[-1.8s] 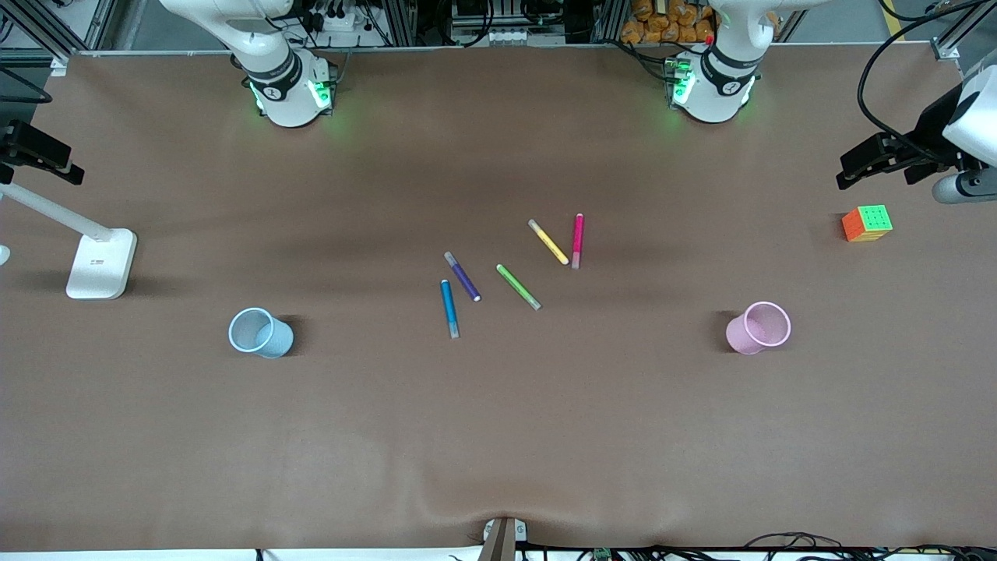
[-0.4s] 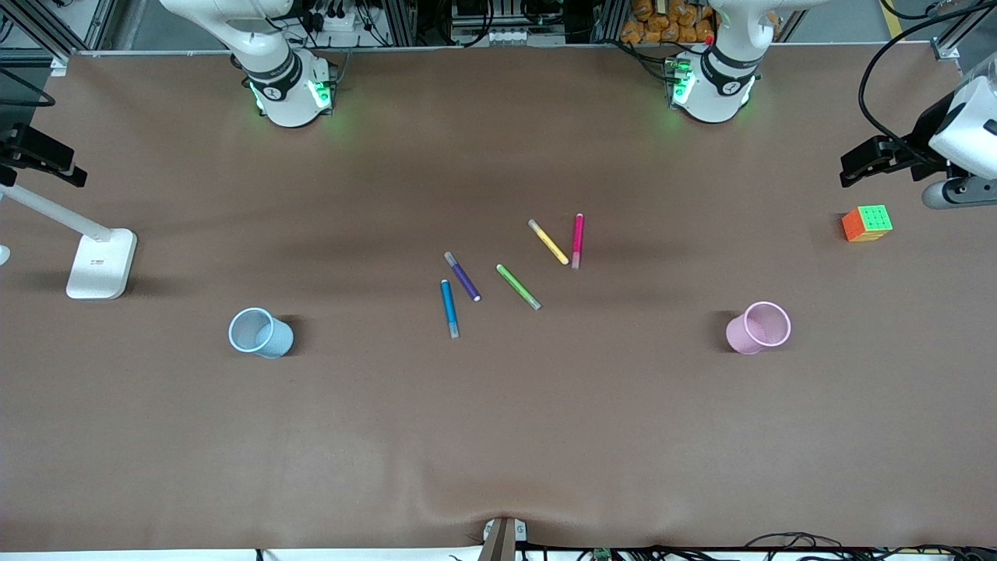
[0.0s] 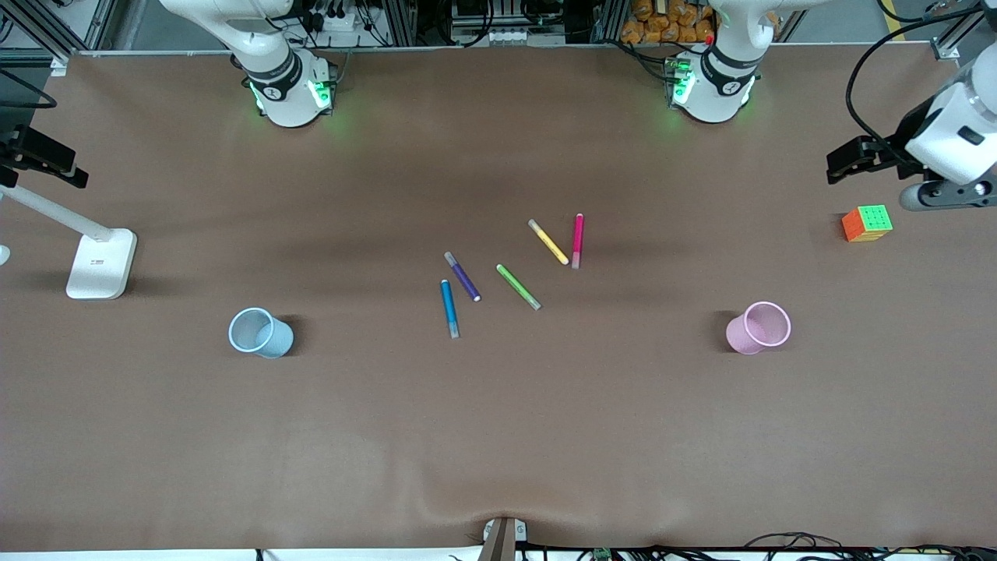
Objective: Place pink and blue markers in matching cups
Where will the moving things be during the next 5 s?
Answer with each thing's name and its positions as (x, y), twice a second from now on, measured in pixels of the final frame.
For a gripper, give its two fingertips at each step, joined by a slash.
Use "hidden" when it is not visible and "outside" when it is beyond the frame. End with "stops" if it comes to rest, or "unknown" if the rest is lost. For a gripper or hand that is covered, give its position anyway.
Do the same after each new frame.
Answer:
robot's left gripper: (833, 182)/(898, 176) (781, 185)/(843, 185) (737, 184)/(794, 189) (692, 191)/(743, 195) (634, 206)/(681, 209) (583, 224)/(623, 224) (569, 231)/(603, 232) (571, 237)/(600, 239) (569, 244)/(592, 246) (568, 252)/(588, 254) (570, 254)/(585, 256)
robot's right gripper: (18, 181)/(84, 182) (19, 182)/(85, 182) (22, 184)/(87, 184) (22, 184)/(87, 184) (19, 183)/(84, 184) (22, 184)/(87, 184) (24, 185)/(89, 185) (80, 197)/(144, 190) (158, 231)/(218, 218) (239, 252)/(293, 235) (315, 303)/(363, 286)

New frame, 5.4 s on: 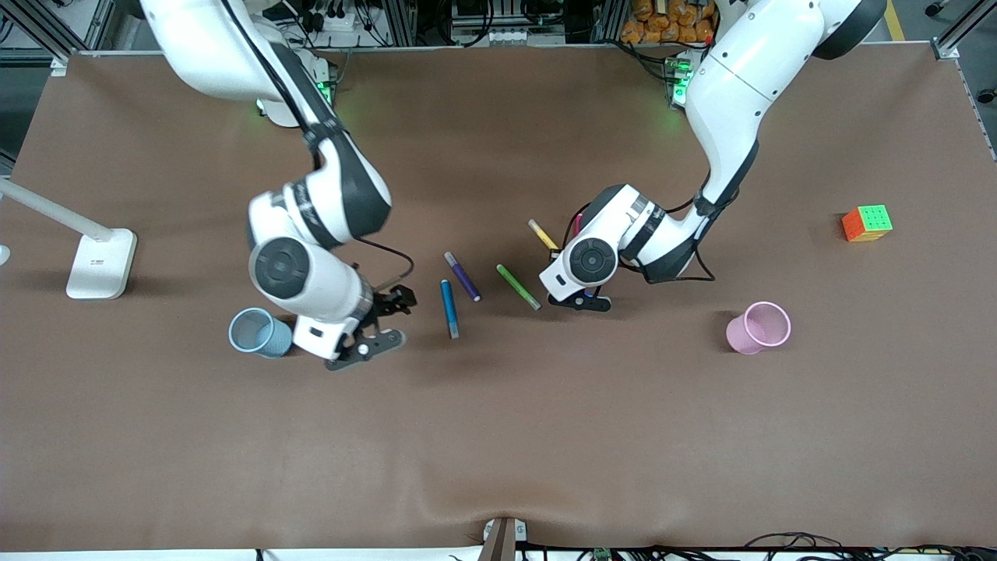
pink marker: (578, 240) hidden hidden (656, 265) (716, 269) (755, 273) (786, 278) (800, 283) (802, 297) (793, 315) (791, 324)
blue marker: (450, 309) (450, 309) hidden hidden hidden hidden hidden hidden hidden (338, 388) (303, 385)
robot's left gripper: (572, 259)/(585, 261) (574, 261)/(581, 261) (596, 282)/(604, 282) (658, 290)/(668, 290) (725, 294)/(735, 293) (764, 298)/(774, 296) (796, 300)/(806, 298) (817, 303)/(826, 299) (825, 319)/(832, 313) (810, 334)/(816, 327) (821, 341)/(827, 334)
robot's right gripper: (363, 329)/(407, 311) (414, 340)/(454, 325) (432, 334)/(471, 321) (434, 331)/(472, 318) (435, 330)/(472, 317) (443, 329)/(459, 323) (441, 337)/(448, 334) (424, 356)/(431, 354) (397, 378)/(405, 374) (361, 399)/(370, 395) (306, 405)/(316, 401)

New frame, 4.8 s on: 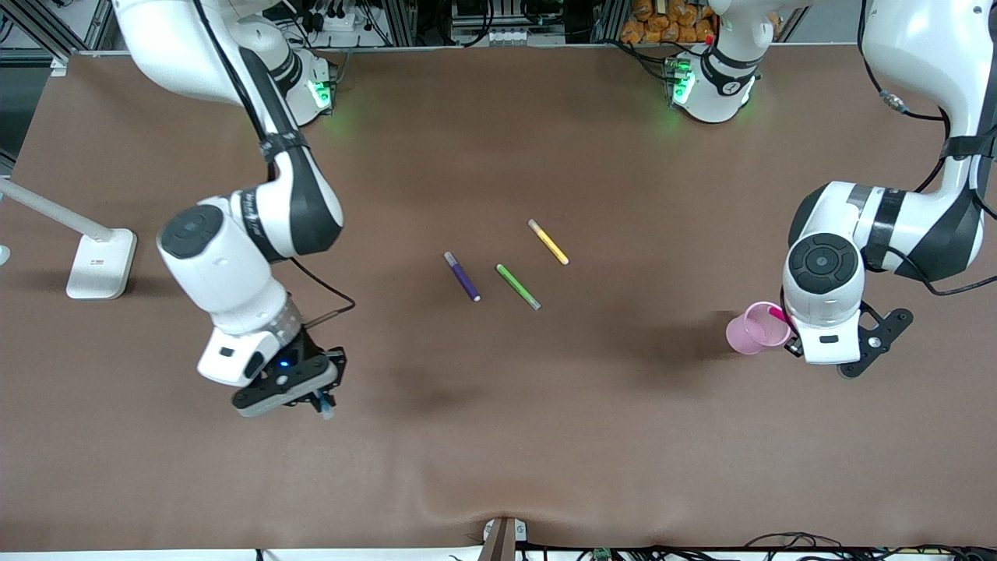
pink marker: (793, 323) (788, 327) (778, 329) hidden (770, 329) stops
blue marker: (318, 390) (280, 379) (243, 367) (242, 361) (243, 355) (252, 346) (249, 337) (249, 334) (250, 328) stops
robot's left gripper: (818, 339)/(824, 332) (817, 344)/(822, 337) (803, 346)/(808, 339) (791, 346)/(796, 339) (788, 348)/(796, 337) (780, 363)/(811, 326) (785, 363)/(821, 328) (811, 349)/(852, 318) (809, 327)/(856, 300) (817, 297)/(870, 275) (832, 253)/(892, 232)
robot's right gripper: (321, 409)/(331, 404) (284, 396)/(294, 392) (247, 383)/(257, 378) (251, 375)/(259, 369) (255, 367)/(261, 360) (272, 360)/(276, 352) (265, 349)/(269, 341) (271, 345)/(274, 336) (267, 333)/(270, 325) (268, 326)/(270, 318) (265, 325)/(266, 317)

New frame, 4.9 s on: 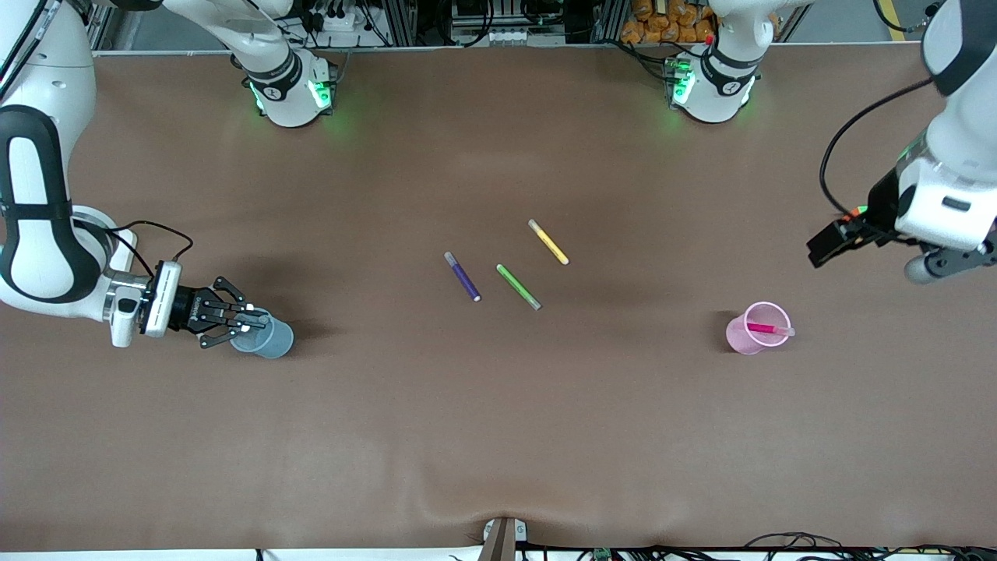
robot's left gripper: (820, 264)/(878, 243) (871, 214)/(938, 199) (878, 183)/(945, 172) (869, 178)/(934, 167) (870, 169)/(937, 158) (868, 169)/(934, 158) (867, 168)/(933, 157) (866, 163)/(932, 152) (856, 158)/(923, 149) (842, 157)/(910, 150) (843, 160)/(911, 152)
robot's right gripper: (265, 325)/(267, 317) (258, 334)/(264, 306) (241, 347)/(252, 300) (189, 349)/(207, 298) (140, 336)/(171, 285) (79, 296)/(128, 255) (45, 233)/(107, 222) (39, 186)/(101, 190) (32, 176)/(94, 182) stops

